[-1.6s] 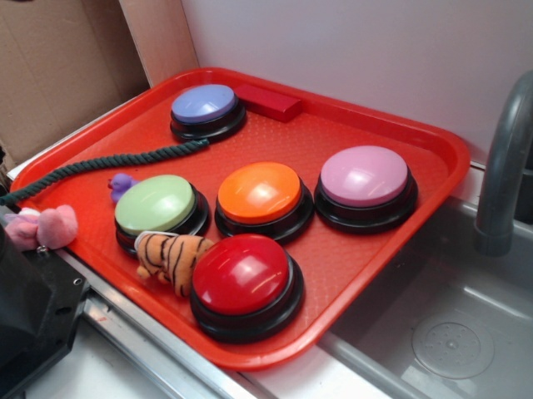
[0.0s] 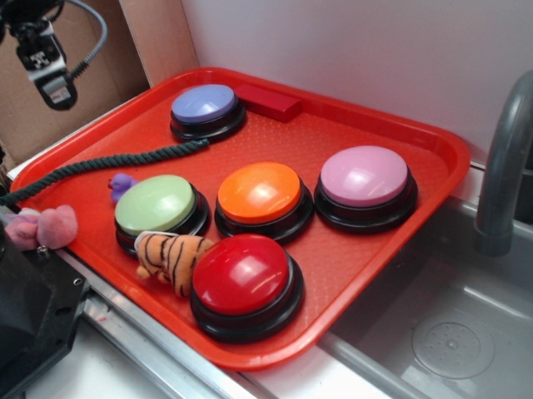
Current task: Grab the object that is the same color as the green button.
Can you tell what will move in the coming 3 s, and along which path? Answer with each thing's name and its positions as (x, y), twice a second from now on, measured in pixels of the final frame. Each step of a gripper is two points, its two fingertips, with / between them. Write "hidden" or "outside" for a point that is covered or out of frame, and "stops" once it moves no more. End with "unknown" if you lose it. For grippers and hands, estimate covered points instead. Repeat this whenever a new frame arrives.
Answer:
dark green rope: (94, 164) (94, 164) (94, 164) (94, 163) (92, 157) (88, 144) (84, 130)
robot's right gripper: (62, 70)/(73, 99) (94, 117)/(100, 147) (110, 139)/(114, 170) (116, 149)/(122, 178) (121, 153)/(124, 170) (117, 158)/(119, 168) (106, 127)/(112, 134)

